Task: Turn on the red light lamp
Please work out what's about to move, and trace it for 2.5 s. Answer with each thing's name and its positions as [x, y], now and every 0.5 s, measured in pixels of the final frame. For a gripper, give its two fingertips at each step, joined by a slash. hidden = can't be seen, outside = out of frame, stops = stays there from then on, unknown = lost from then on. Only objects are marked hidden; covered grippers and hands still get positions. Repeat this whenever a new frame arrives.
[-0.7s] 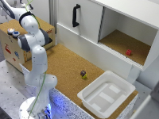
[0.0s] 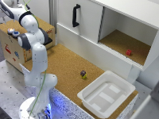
gripper: [14, 17]/[6, 20] [11, 19]/[8, 20] [9, 20]/[9, 20] [9, 22]/[9, 22] [12, 24]/[12, 24] [12, 25]/[12, 25]

